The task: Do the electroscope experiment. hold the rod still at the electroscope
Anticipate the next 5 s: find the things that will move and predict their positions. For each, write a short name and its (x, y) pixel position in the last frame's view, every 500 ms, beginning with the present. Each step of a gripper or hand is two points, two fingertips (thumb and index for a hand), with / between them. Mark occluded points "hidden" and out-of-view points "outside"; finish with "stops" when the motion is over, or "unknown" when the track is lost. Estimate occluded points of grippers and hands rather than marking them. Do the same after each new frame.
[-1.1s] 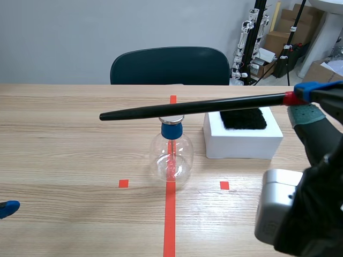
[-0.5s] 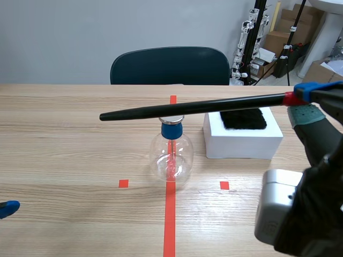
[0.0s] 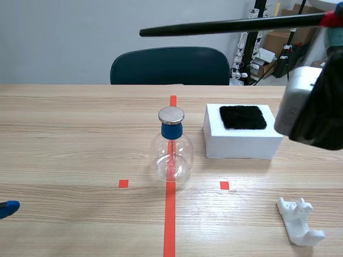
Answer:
black rod with red band: (250, 25) (239, 55) (230, 77) (228, 82) (228, 83) (228, 85) (228, 85) (228, 85) (228, 85) (240, 62) (259, 26)
right gripper: (337, 10)/(331, 27) (299, 35)/(297, 49) (278, 55)/(278, 67) (274, 60)/(275, 71) (274, 61)/(275, 72) (274, 62)/(275, 73) (274, 62)/(275, 73) (274, 62)/(275, 73) (274, 62)/(275, 73) outside outside
human hand on the left: outside (6, 52)/(13, 54) (37, 64)/(44, 63) (56, 61)/(62, 59) (69, 53)/(74, 51) (72, 49)/(76, 46) (33, 59)/(39, 55) (16, 67)/(23, 64) outside outside outside

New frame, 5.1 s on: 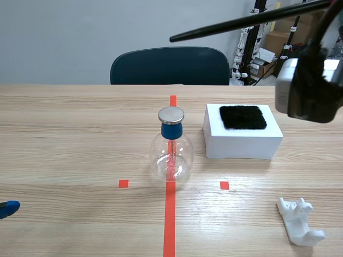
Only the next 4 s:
black rod with red band: (263, 18) (247, 86) (228, 140) (223, 151) (227, 150) stops
right gripper: outside (312, 135)/(305, 151) (301, 152)/(294, 168) (295, 163)/(288, 180) (297, 163)/(291, 179) stops

